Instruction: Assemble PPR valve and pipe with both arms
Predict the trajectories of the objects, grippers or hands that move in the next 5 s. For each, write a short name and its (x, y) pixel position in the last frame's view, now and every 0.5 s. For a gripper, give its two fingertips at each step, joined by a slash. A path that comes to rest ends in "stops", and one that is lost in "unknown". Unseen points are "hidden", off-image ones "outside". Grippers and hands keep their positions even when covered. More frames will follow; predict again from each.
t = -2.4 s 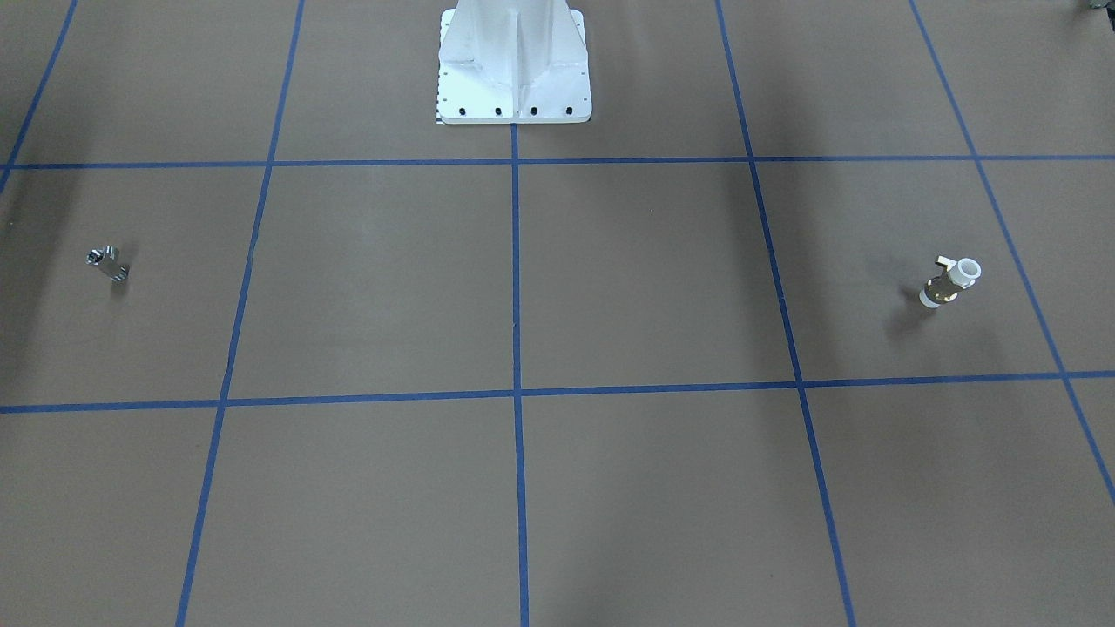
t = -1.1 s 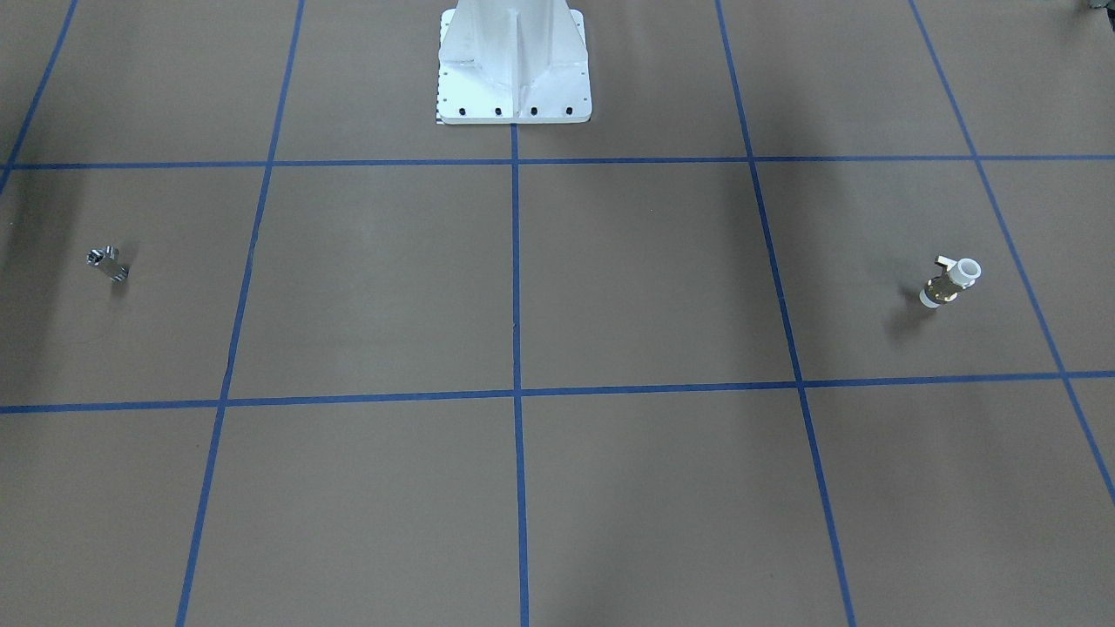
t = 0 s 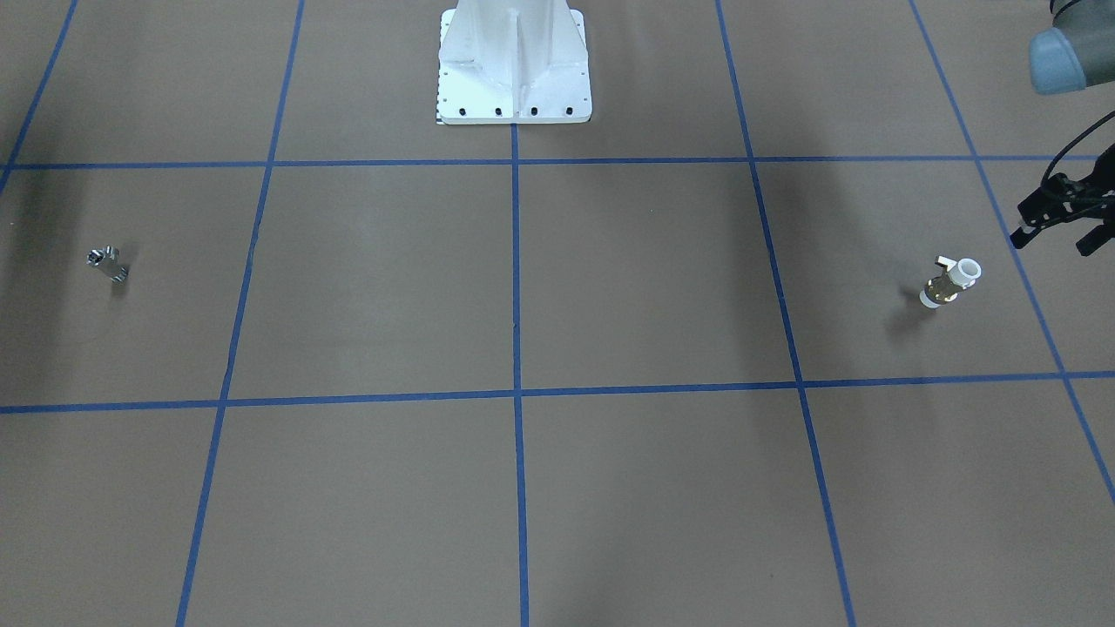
white and brass PPR valve: (950, 284) (950, 284) (950, 284) (950, 284) (950, 284) (946, 284) (914, 281) (883, 279) (775, 270) (647, 262) (565, 269)
robot's left gripper: (1079, 252)/(1018, 244) (1026, 267)/(965, 261) (998, 280)/(937, 273) (992, 284)/(931, 277) (986, 284)/(926, 276) (976, 283)/(930, 277) (958, 279)/(929, 275) (917, 272)/(888, 268) (785, 272)/(755, 272) (661, 251)/(631, 256) (570, 261)/(540, 268)

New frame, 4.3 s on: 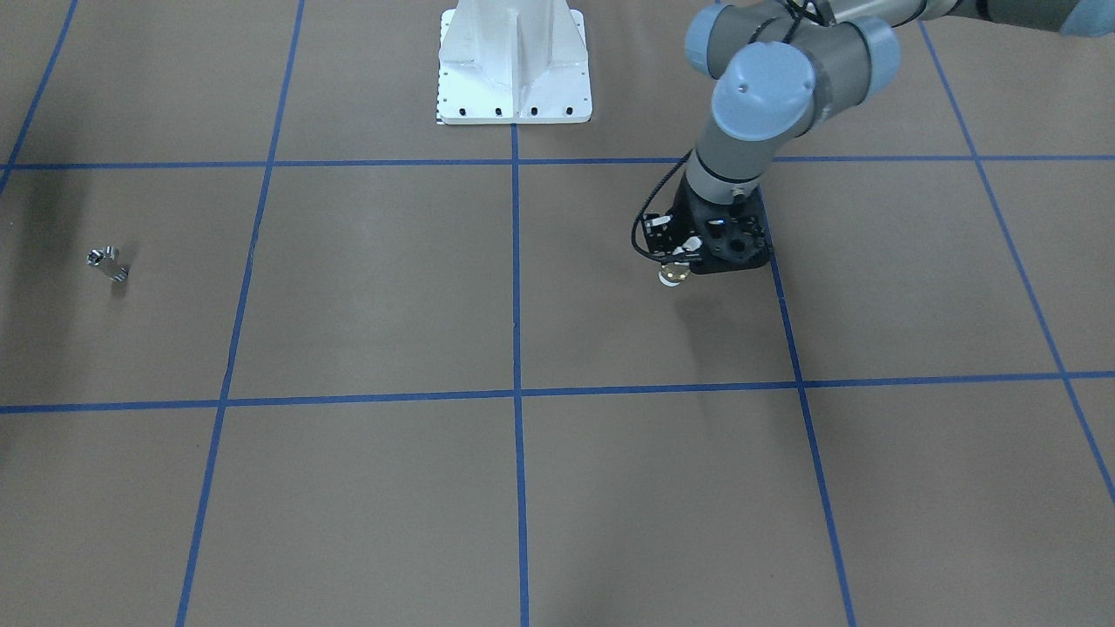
white and brass PPR valve: (679, 261) (583, 264) (540, 279) (512, 291) stops
robot's left gripper: (695, 255)/(665, 259) (600, 255)/(569, 261) (538, 278)/(508, 284) (533, 285)/(504, 291) (534, 286)/(505, 291) (548, 281)/(490, 290) (547, 266)/(484, 272) (634, 235)/(571, 233) (702, 225)/(640, 217) stops
robot's right gripper: outside outside outside outside outside outside outside outside outside (60, 291)/(1, 287) (126, 273)/(62, 271)

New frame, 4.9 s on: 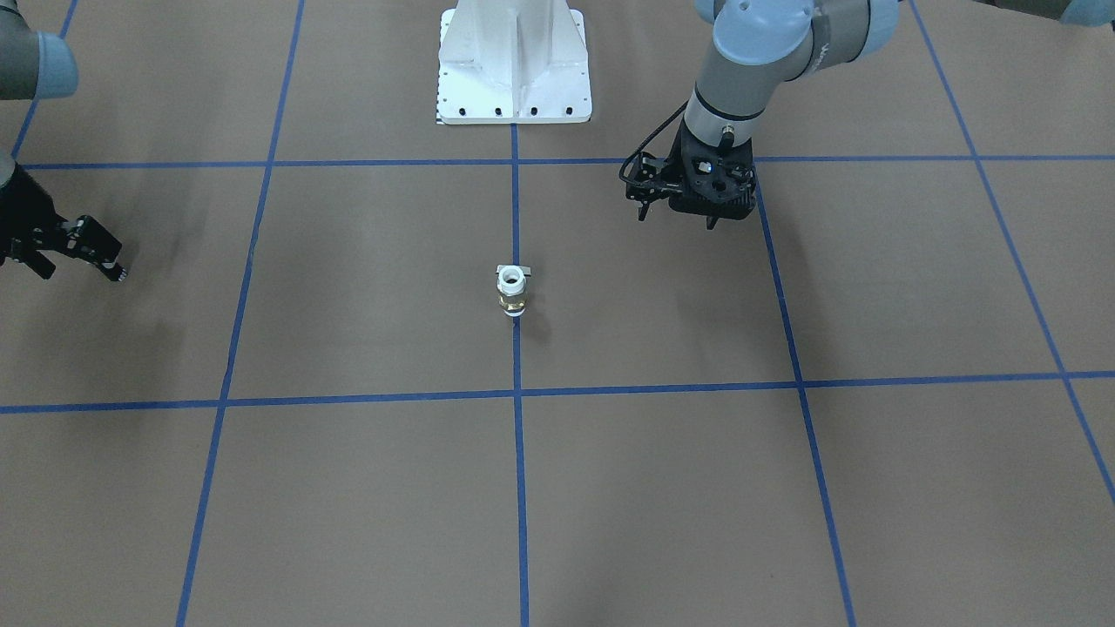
small chrome pipe fitting: (108, 263) (108, 263) (108, 263) (108, 263) (111, 262) (116, 261) (183, 264) (283, 260) (389, 254) (490, 250) (501, 259)
robot's left gripper: (708, 225)/(646, 216) (708, 226)/(646, 218) (708, 226)/(646, 218) (707, 226)/(646, 218) (707, 225)/(646, 217) (708, 224)/(646, 216) (715, 224)/(654, 216) (766, 221)/(702, 212) (798, 224)/(733, 213) stops
robot's right gripper: (115, 279)/(53, 277) (126, 258)/(62, 259) (126, 261)/(70, 263) (115, 265)/(90, 266) (114, 264)/(95, 265) (113, 260)/(95, 261) (178, 269)/(158, 269) (301, 241)/(279, 239) (414, 229)/(394, 225) (501, 249)/(481, 242) (525, 260)/(506, 252)

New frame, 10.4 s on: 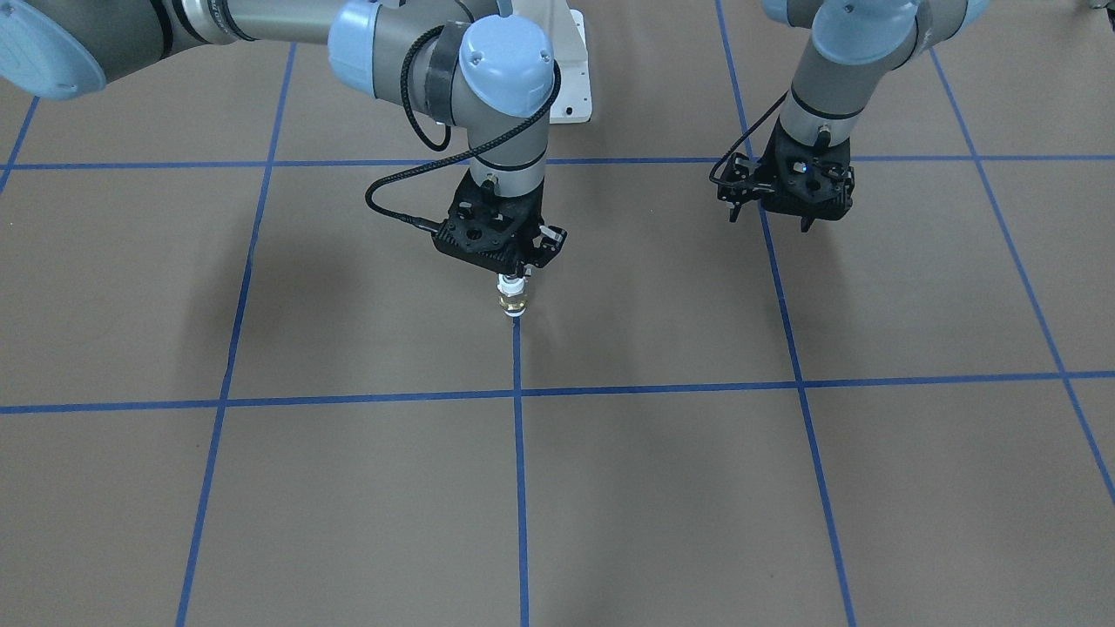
robot's left gripper: (802, 227)/(737, 218) (802, 227)/(737, 218) (806, 227)/(741, 218) (887, 231)/(816, 221) (1068, 246)/(988, 229) outside outside outside outside outside outside
robot's right gripper: (522, 274)/(493, 264) (529, 275)/(487, 261) (505, 293)/(436, 273) (325, 338)/(248, 330) (143, 353)/(61, 357) outside outside outside stops

